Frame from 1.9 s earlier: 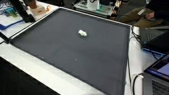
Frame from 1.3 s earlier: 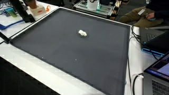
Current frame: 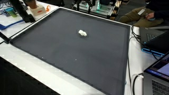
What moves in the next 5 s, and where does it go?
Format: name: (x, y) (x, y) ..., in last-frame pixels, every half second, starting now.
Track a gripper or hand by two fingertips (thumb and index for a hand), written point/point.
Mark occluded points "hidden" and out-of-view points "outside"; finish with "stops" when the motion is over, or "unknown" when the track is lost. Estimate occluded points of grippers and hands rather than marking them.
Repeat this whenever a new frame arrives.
human hand on the left: outside outside (149, 2)/(144, 4) (147, 1)/(144, 2) outside outside outside (138, 0)/(135, 1) (134, 1)/(131, 2) outside outside
gripper: (78, 11)/(89, 13) (77, 12)/(87, 15) (80, 13)/(90, 16) (80, 14)/(90, 18) (80, 14)/(90, 17) (79, 12)/(89, 17) (78, 9)/(89, 15) (77, 9)/(88, 15) (71, 10)/(82, 17) (65, 12)/(75, 20) (66, 12)/(76, 20)

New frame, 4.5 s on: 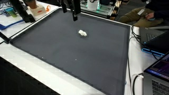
gripper: (65, 12)/(75, 20) (66, 12)/(76, 20) (66, 13)/(77, 20) (72, 7)/(83, 13) (70, 9)/(81, 14) (62, 13)/(72, 18) (63, 18)/(73, 24) (66, 24)/(74, 30) (68, 28)/(76, 34) (71, 27)/(78, 33) (72, 27)/(79, 33)

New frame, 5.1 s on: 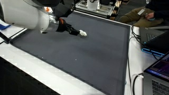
teal scoop with black grip: (152, 18) (152, 18) hidden hidden hidden hidden hidden hidden hidden hidden (109, 6)
human hand on the right: (147, 15)/(145, 17) (148, 15)/(146, 17) (147, 15)/(145, 17) outside outside outside outside outside outside outside (107, 1)/(105, 4)
gripper: (71, 27)/(79, 32) (61, 20)/(72, 23) (57, 14)/(70, 16) (57, 15)/(70, 17) (58, 17)/(70, 19) (59, 15)/(71, 16) (62, 9)/(73, 9) (65, 0)/outside (67, 4)/(79, 3) (73, 4)/(85, 4) (75, 5)/(87, 4)

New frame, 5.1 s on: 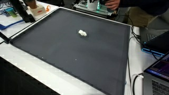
teal scoop with black grip: (109, 6) (98, 7) (97, 5) (99, 3) (100, 2) (98, 3) (99, 2) (99, 2) (93, 5) (90, 10) (87, 16)
human hand on the right: (107, 1)/(105, 4) (95, 3)/(94, 6) (94, 1)/(93, 3) (96, 0)/(95, 2) (97, 0)/(96, 2) (103, 2)/(102, 4) (145, 10)/(145, 13) (153, 12)/(152, 14) (156, 14)/(155, 16) (157, 14)/(156, 17) (158, 15)/(157, 17)
gripper: (78, 4)/(90, 3) outside outside outside outside outside outside outside outside (87, 4)/(93, 4) (85, 7)/(92, 8)

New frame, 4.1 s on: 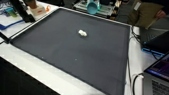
teal scoop with black grip: (92, 6) (89, 11) (86, 17) (83, 22) (83, 24) (83, 26) (84, 22) (87, 11) (91, 5) (92, 3) (93, 1)
human hand on the right: (157, 14)/(156, 16) (157, 14)/(156, 17) (158, 15)/(157, 17) (158, 15)/(157, 18) (159, 15)/(157, 18) (159, 16)/(158, 18) (158, 16)/(156, 18) (157, 17)/(155, 19) (155, 17)/(153, 20) (140, 10)/(139, 13) (99, 1)/(98, 2)
gripper: outside (86, 4)/(93, 5) (85, 8)/(91, 9) (80, 14)/(85, 16) (78, 18)/(83, 20) (79, 20)/(84, 23) (79, 17)/(84, 20) outside outside outside outside

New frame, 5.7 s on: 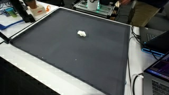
teal scoop with black grip: hidden (155, 13) (161, 18) (159, 18) stops
human hand on the right: (120, 1)/(120, 3) (157, 10)/(157, 13) (164, 16)/(163, 19) (162, 16)/(161, 19) (163, 16)/(162, 20) stops
gripper: outside outside (80, 5)/(91, 6) (80, 6)/(90, 7) (84, 15)/(94, 17) (81, 22)/(91, 25) (81, 23)/(91, 26) (78, 23)/(87, 26) (78, 21)/(87, 24) (79, 21)/(89, 24) (80, 22)/(90, 25)

